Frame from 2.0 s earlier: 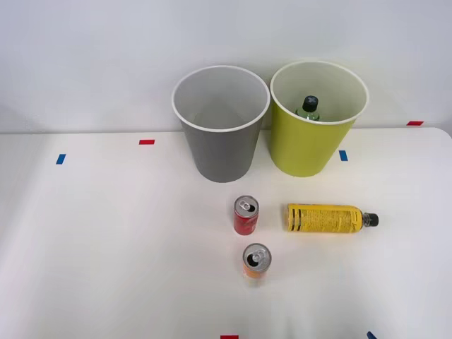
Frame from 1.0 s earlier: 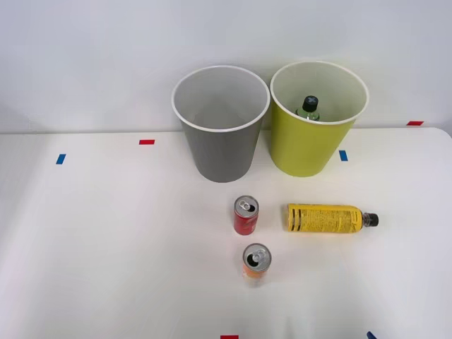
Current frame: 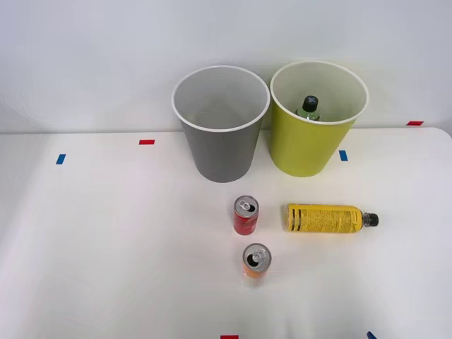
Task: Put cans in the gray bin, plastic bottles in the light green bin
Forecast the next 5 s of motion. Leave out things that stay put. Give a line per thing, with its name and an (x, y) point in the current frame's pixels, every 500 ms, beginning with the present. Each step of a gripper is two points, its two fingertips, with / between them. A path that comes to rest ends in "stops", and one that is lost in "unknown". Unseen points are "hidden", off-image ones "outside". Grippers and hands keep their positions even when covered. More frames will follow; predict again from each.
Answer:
robot's right gripper: outside/(367, 337) outside outside (351, 319)/(401, 325) (362, 279)/(398, 303) (364, 254)/(388, 283) (350, 245)/(382, 274) (358, 218)/(379, 263) (358, 203)/(360, 255) (345, 192)/(345, 239) (347, 195)/(346, 242)

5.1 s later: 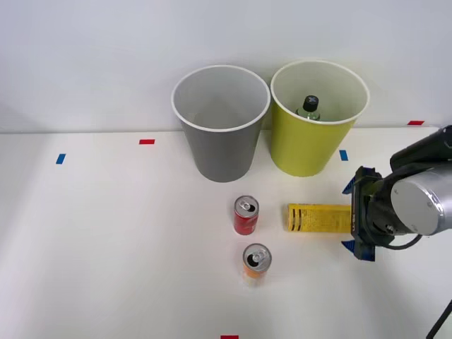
yellow plastic bottle: (330, 218) (330, 218) (330, 218) (330, 218) (331, 219) (333, 223) (343, 224) (364, 222) (386, 208) (395, 187) (383, 167)
robot's right gripper: (346, 195)/(344, 240) (340, 201)/(340, 245) (333, 202)/(332, 245) (327, 201)/(326, 243) (327, 206)/(327, 238) (331, 222)/(332, 227) (339, 221)/(342, 226) (360, 216)/(365, 221) (381, 200)/(387, 203) (389, 181)/(396, 183) (375, 158)/(381, 160)

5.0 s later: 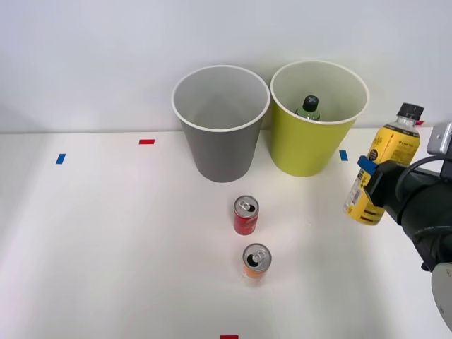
yellow plastic bottle: (383, 167) (379, 95) (370, 21) (359, 9) (353, 11) (347, 14) (334, 54) (319, 105) (315, 109) stops
robot's right gripper: (375, 158)/(381, 160) (369, 82)/(375, 84) outside/(381, 0) outside (350, 1)/(356, 1) (344, 3)/(349, 3) (323, 0)/(364, 4) outside/(367, 5) (330, 30)/(377, 30) (350, 73)/(404, 68) (384, 114)/(442, 113)

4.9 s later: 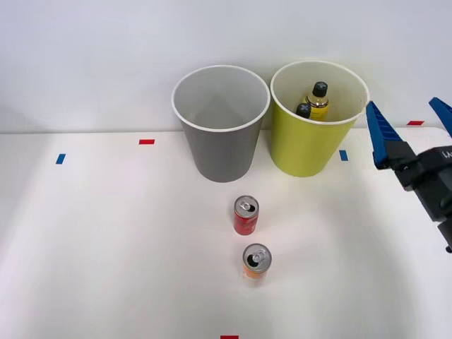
robot's right gripper: (373, 104)/(431, 100) (403, 149)/outside (408, 183)/outside (414, 199)/outside (425, 211)/outside (421, 221)/outside (400, 253)/outside (371, 290)/(438, 294) (347, 319)/(409, 317) (339, 334)/(401, 328) (341, 337)/(404, 331)

